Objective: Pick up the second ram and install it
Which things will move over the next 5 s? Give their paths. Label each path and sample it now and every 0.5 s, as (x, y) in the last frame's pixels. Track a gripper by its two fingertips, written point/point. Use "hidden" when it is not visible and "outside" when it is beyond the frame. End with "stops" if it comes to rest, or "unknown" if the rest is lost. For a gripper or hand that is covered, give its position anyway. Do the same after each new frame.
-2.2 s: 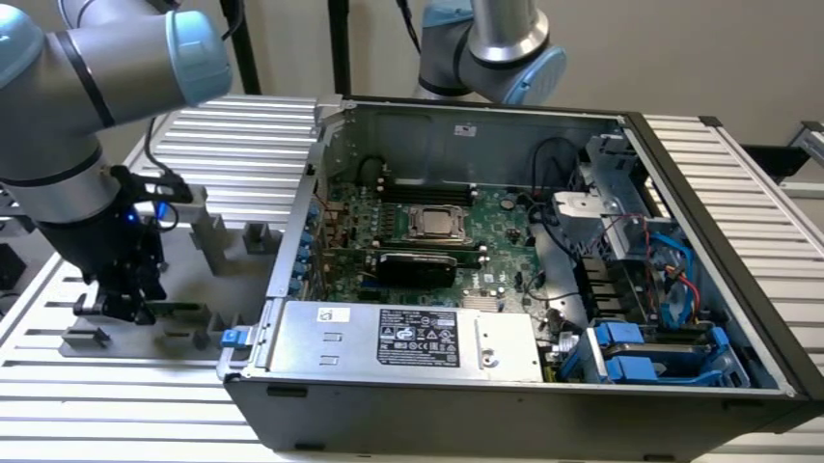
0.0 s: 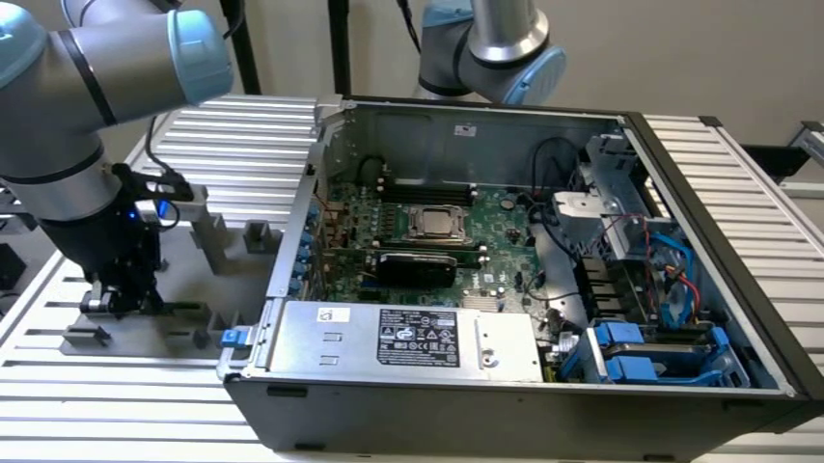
green RAM stick: (144, 310) (142, 307) (139, 305) (136, 302) (129, 291) (123, 281) (118, 270) (115, 254) (115, 238) (122, 223) (131, 210)
gripper: (153, 308)/(152, 311) (153, 308)/(152, 311) (152, 307)/(151, 310) (149, 302)/(147, 305) (142, 293)/(141, 295) (134, 281)/(133, 284) (126, 268)/(125, 271) (123, 255)/(122, 258) (127, 241)/(125, 244) (134, 225)/(132, 228) (143, 210)/(141, 212)

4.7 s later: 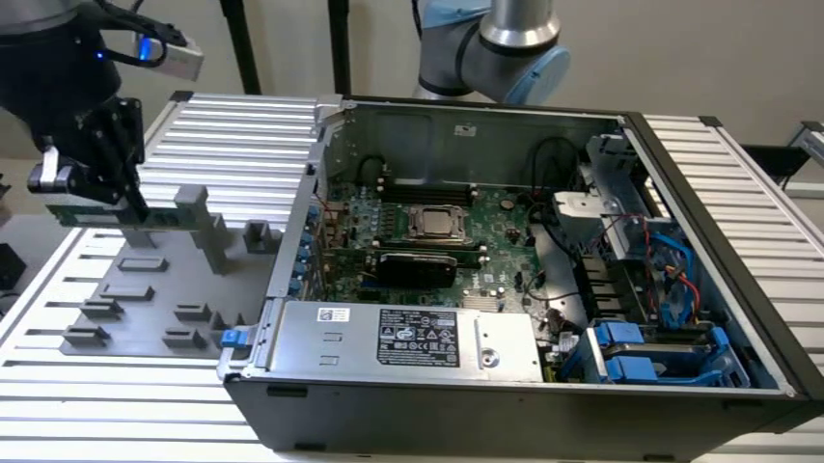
green RAM stick: (125, 217) (135, 205) (146, 193) (156, 181) (177, 177) (196, 173) (212, 170) (230, 167) (249, 164) (268, 161) (287, 159)
gripper: (137, 219)/(136, 222) (147, 203)/(145, 206) (159, 188)/(158, 191) (174, 181)/(172, 184) (192, 177)/(191, 180) (210, 174)/(209, 176) (229, 170)/(228, 173) (247, 167)/(246, 170) (265, 164)/(264, 167) (283, 161)/(283, 164) (302, 159)/(302, 161)

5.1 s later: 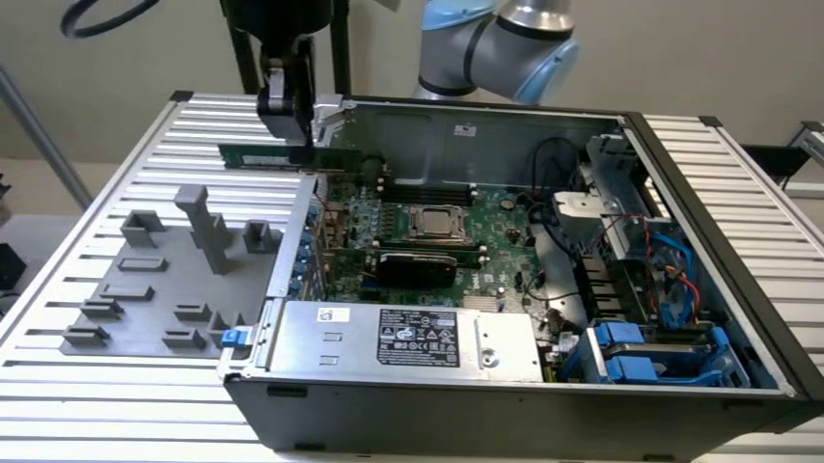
green RAM stick: (291, 158) (312, 156) (340, 153) (363, 152) (383, 150) (396, 148) (406, 146) (412, 144) (423, 147) (433, 152) (435, 161)
gripper: (306, 158)/(306, 161) (327, 156)/(327, 159) (349, 154)/(349, 157) (372, 152)/(372, 154) (392, 149)/(392, 152) (405, 148)/(406, 150) (414, 146)/(414, 148) (420, 144)/(420, 146) (428, 145)/(428, 146) (441, 151)/(441, 153) (445, 158)/(446, 160)

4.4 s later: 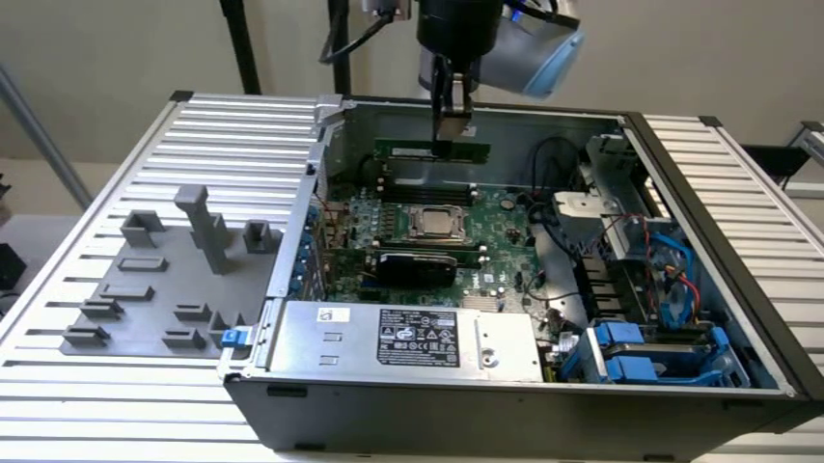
green RAM stick: (433, 150) (434, 159) (436, 168) (438, 177) (437, 186) (436, 194) (435, 198) (435, 203) (434, 208) (433, 213) (433, 219)
gripper: (439, 149)/(439, 151) (445, 156)/(446, 158) (446, 166)/(446, 168) (446, 176)/(446, 178) (445, 185)/(446, 187) (444, 191)/(445, 193) (444, 197)/(444, 199) (443, 202)/(443, 204) (442, 207)/(442, 210) (441, 213)/(442, 215) (441, 218)/(441, 220)

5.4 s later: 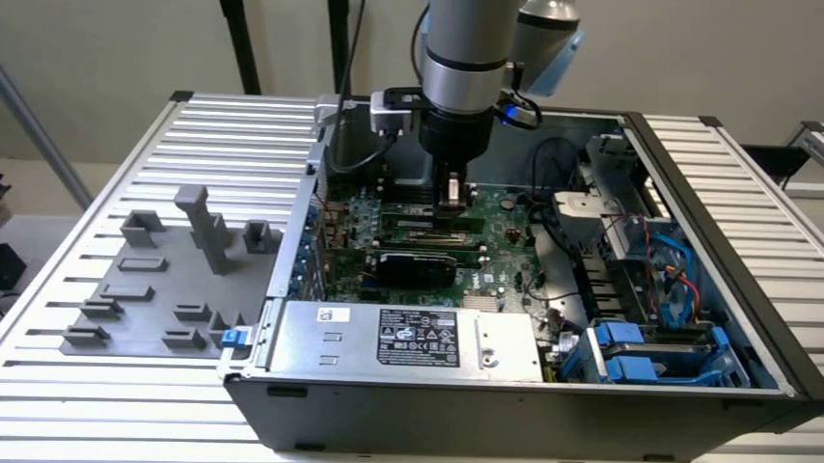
green RAM stick: (433, 224) (432, 229) (432, 234) (431, 237) stops
gripper: (440, 222)/(440, 224) (439, 227)/(439, 229) (438, 231)/(439, 233) (438, 235)/(438, 237) stops

